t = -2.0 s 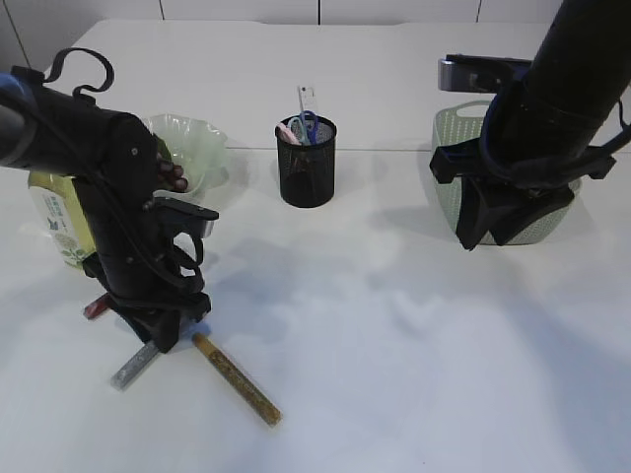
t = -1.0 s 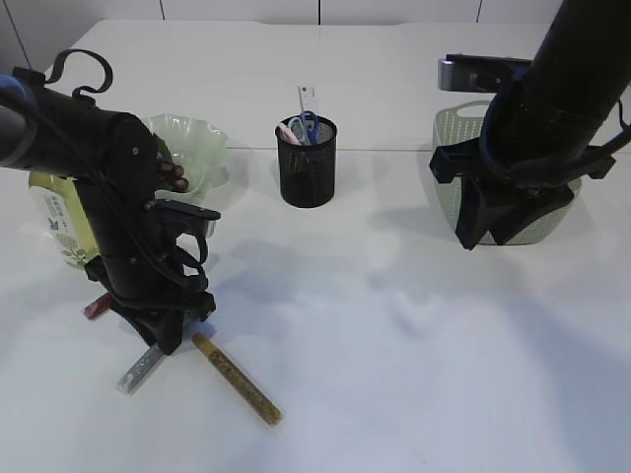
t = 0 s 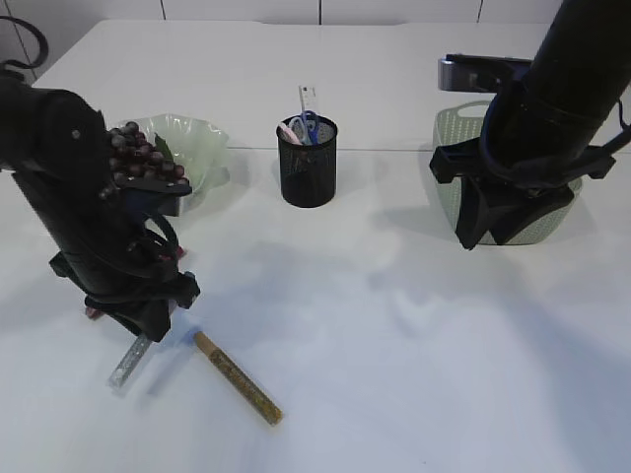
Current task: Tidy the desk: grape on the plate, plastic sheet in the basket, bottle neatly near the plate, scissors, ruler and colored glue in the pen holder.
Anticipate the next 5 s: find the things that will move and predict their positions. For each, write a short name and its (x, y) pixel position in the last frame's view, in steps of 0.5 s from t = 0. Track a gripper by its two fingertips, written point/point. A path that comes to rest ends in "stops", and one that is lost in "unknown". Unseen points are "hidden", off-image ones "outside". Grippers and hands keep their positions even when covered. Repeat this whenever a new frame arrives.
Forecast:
silver glitter glue tube: (145, 343) (168, 191) (188, 89) (227, 86) (266, 84) (304, 82) (305, 146) (306, 154) stops
robot's left gripper: (156, 330)/(166, 333) (172, 198)/(182, 200) (197, 96)/(207, 96) (262, 74)/(271, 74) (299, 71)/(308, 71) (313, 79)/(322, 79) (314, 81)/(328, 81) (312, 82)/(329, 82) (281, 43)/(301, 44) (162, 109)/(186, 114) (138, 94)/(165, 98)
robot's right gripper: (463, 241)/(492, 238) (463, 241)/(492, 238) (464, 241)/(493, 238) (464, 241)/(493, 238) (464, 241)/(493, 238) (463, 241)/(492, 237) (463, 241)/(492, 237) (463, 241)/(492, 237) (449, 213)/(478, 211) (439, 211)/(467, 211) (380, 245)/(409, 238)

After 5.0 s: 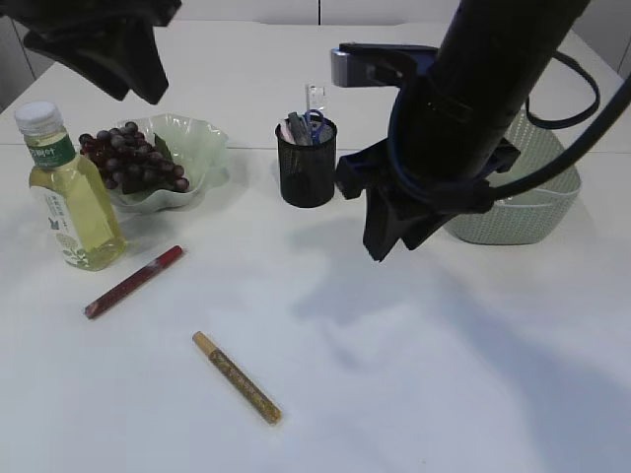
robot's left gripper: (133, 88)/(160, 92) outside/(8, 83) outside outside outside outside outside stops
robot's right gripper: (374, 249)/(404, 241) (348, 273)/(381, 258) (249, 324)/(285, 305) (193, 339)/(227, 319) (203, 363)/(235, 343) (218, 385)/(248, 364) (220, 389)/(249, 367) (221, 389)/(250, 368) (217, 392)/(247, 371) (219, 396)/(248, 375) (221, 395)/(247, 376)

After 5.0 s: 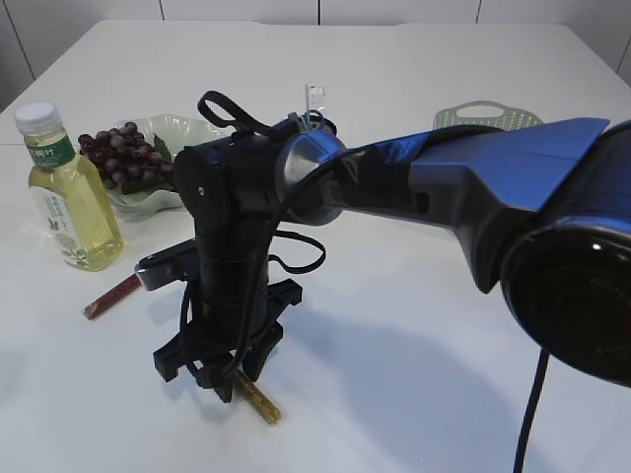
gold glitter glue tube: (237, 378) (237, 378) (236, 375) (235, 372) (240, 370) (261, 371) (270, 372) (272, 377) (273, 370) (277, 337) (281, 304)
robot's right gripper: (221, 395)/(247, 376) (223, 394)/(248, 376) (231, 389)/(246, 378) (233, 388)/(248, 376) (235, 377)/(250, 366) (260, 379)/(274, 367) (263, 377)/(276, 365) (265, 383)/(279, 371) (267, 382)/(278, 372) (266, 358)/(277, 348) (283, 346)/(294, 335)

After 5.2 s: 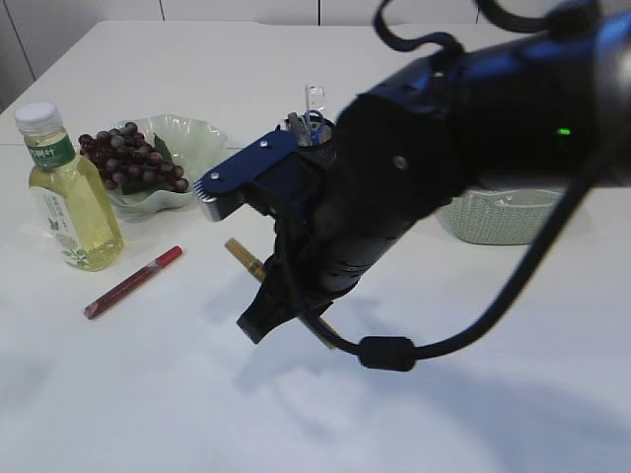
gold glitter glue tube: (282, 294) (300, 138) (321, 60) (306, 64) (307, 77) (313, 88) (313, 92) (312, 143) (315, 155) stops
robot's left gripper: outside outside outside outside outside outside outside outside outside outside (43, 250)/(70, 269)
robot's right gripper: (281, 309)/(292, 298) (296, 159)/(308, 151) (326, 58)/(338, 54) (301, 66)/(311, 63) (308, 85)/(318, 82) (307, 90)/(317, 87) (307, 95)/(317, 93) (304, 98)/(319, 93) (303, 104)/(323, 98) (319, 74)/(343, 72) (340, 118)/(365, 115)

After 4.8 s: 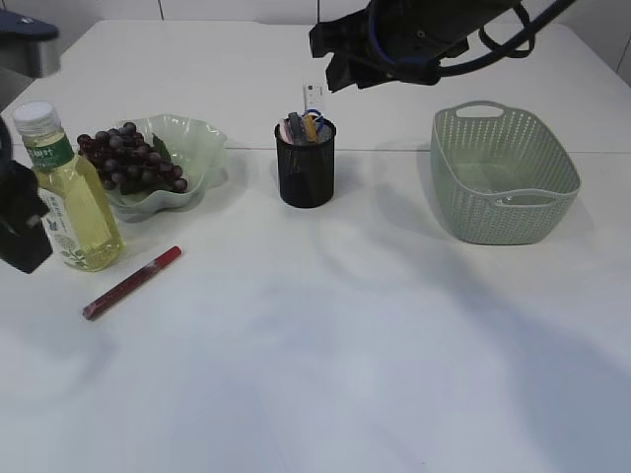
robot's left gripper: (6, 242)/(37, 259) (64, 247)/(88, 265) (88, 238)/(110, 256) (118, 264)/(137, 281) (117, 266)/(139, 287) (96, 267)/(119, 288) (97, 285)/(120, 305) (103, 293)/(124, 312) (98, 293)/(118, 312) (103, 298)/(122, 315) (106, 304)/(125, 322)
robot's right gripper: (331, 84)/(357, 82) (343, 132)/(369, 130) (346, 142)/(373, 141) (343, 142)/(370, 141) (341, 142)/(368, 142) (339, 141)/(366, 142) stops

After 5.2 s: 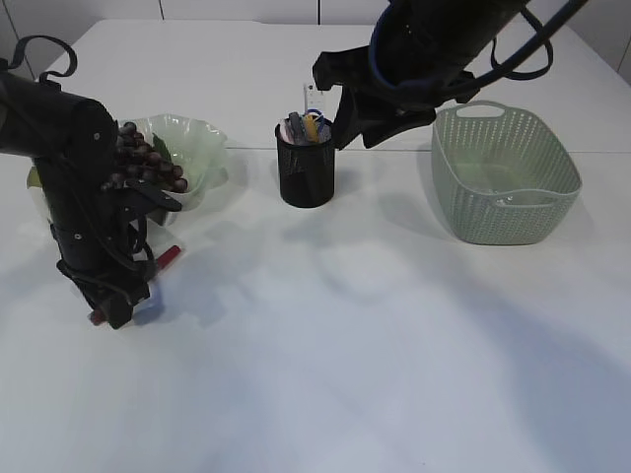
red glitter glue tube: (135, 285) (141, 286) (147, 288) (152, 290) (157, 291) (164, 286) (179, 252) (194, 219) (202, 164) (208, 115) (214, 97)
robot's left gripper: (107, 305)/(124, 321) (112, 307)/(125, 318) (118, 308)/(130, 317) (125, 311)/(129, 315) (130, 320)/(135, 323) (137, 316)/(142, 318) (160, 302)/(166, 304) (176, 273)/(182, 274) (180, 205)/(187, 205) (203, 159)/(211, 158) (204, 147)/(213, 146)
robot's right gripper: (335, 140)/(362, 140) (336, 140)/(363, 140) (336, 140)/(363, 140) (336, 140)/(363, 140) (336, 145)/(363, 145) (332, 144)/(359, 145) (322, 142)/(349, 145) (351, 116)/(377, 122) (306, 106)/(328, 120) (267, 68)/(288, 88) (263, 65)/(284, 86)

